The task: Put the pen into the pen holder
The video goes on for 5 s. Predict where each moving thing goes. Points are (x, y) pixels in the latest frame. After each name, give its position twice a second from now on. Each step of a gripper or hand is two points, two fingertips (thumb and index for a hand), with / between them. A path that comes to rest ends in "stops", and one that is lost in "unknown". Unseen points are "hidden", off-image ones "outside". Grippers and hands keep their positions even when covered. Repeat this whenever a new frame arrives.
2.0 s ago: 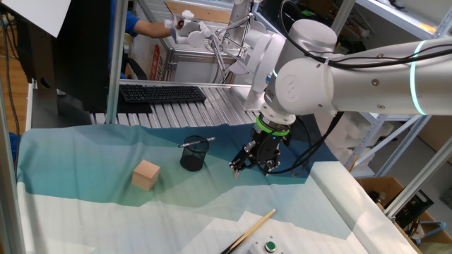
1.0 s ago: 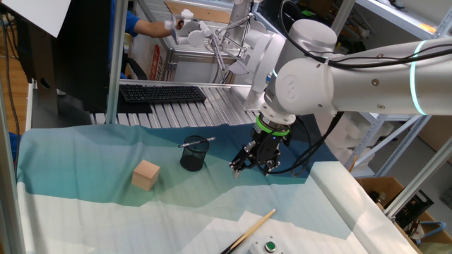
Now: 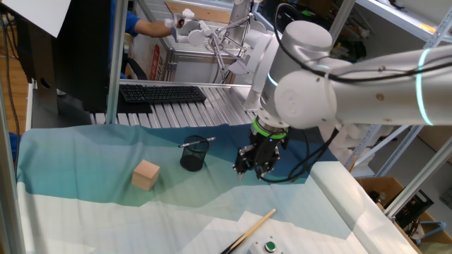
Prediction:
human hand: (182, 20)/(181, 25) (183, 20)/(181, 25) (183, 20)/(182, 25) (181, 12)/(182, 17) (176, 9)/(177, 14) (175, 18)/(177, 23) (174, 29)/(177, 34) (174, 32)/(177, 37) (174, 32)/(178, 37) (176, 33)/(180, 38) (179, 36)/(183, 41)
gripper: (239, 179)/(257, 179) (247, 180)/(249, 180) (247, 180)/(247, 180) (245, 168)/(245, 168) (233, 154)/(233, 154) (228, 157)/(228, 157) (224, 160)/(224, 160) (223, 163)/(223, 163) stops

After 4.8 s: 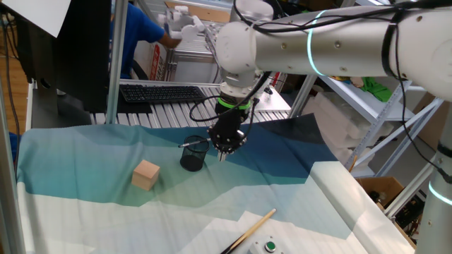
gripper: (221, 162)/(221, 162) (222, 163)/(222, 163) (222, 163)/(222, 163) (220, 158)/(220, 158) (211, 142)/(211, 142) (207, 139)/(207, 139) (203, 133)/(203, 133) (200, 132)/(200, 132) (196, 134)/(196, 134) stops

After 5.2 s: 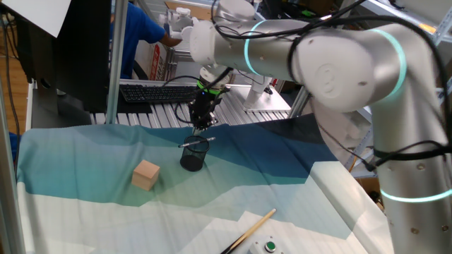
gripper: (194, 135)/(194, 135) (195, 136)/(199, 140) (194, 136)/(198, 139) (194, 139)/(197, 142) (195, 139)/(199, 142) (194, 139)/(200, 145) (196, 141)/(199, 145) (194, 141)/(199, 146) (193, 140)/(199, 148) (194, 143)/(198, 147) (196, 144)/(197, 146)

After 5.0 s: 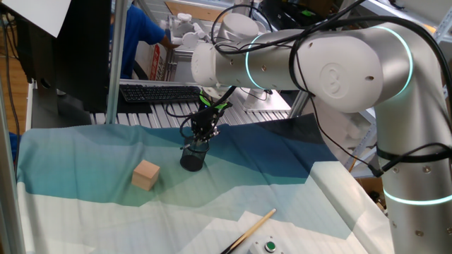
silver pen: (197, 142) (198, 140) (203, 133) (204, 131) (204, 132) (203, 133) (203, 132) (203, 131) (203, 132) (203, 133) hidden
human hand: (177, 39)/(182, 44) (178, 37)/(184, 42) (180, 34)/(185, 39) (180, 32)/(185, 37) (179, 32)/(185, 36) (178, 31)/(184, 36) (177, 30)/(182, 35) stops
gripper: (195, 144)/(197, 146) (197, 142)/(199, 143) (201, 135)/(203, 137) (203, 130)/(205, 132) (204, 130)/(206, 131) (204, 130)/(206, 131) (205, 129)/(206, 131) (205, 129)/(206, 130) (206, 128)/(207, 129) stops

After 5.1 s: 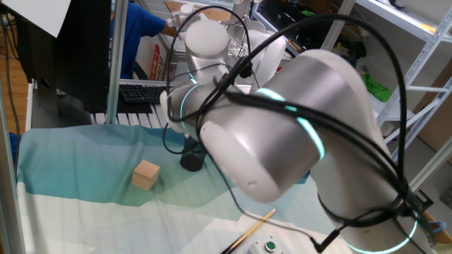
gripper: (208, 126)/(209, 127) (209, 125)/(210, 126) (210, 124)/(211, 126) (210, 125)/(212, 126) (211, 124)/(212, 125) (212, 124)/(213, 125) (209, 127)/(211, 128) (211, 128)/(212, 130) (208, 129)/(209, 131) (205, 134)/(206, 135) (203, 135)/(205, 136)

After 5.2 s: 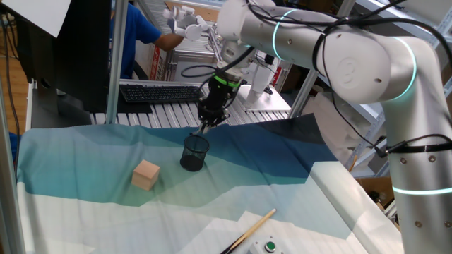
silver pen: (203, 131) (201, 133) (199, 135) (198, 137) (197, 138) (197, 140) (197, 139) (197, 139) (196, 139) (194, 143) (192, 147)
gripper: (200, 134)/(202, 135) (197, 139)/(199, 140) (196, 143)/(197, 144) (193, 142)/(194, 143) (192, 146)/(194, 148) (192, 148)/(194, 149) (192, 147)/(193, 148) (191, 147)/(192, 148) (189, 143)/(191, 144) stops

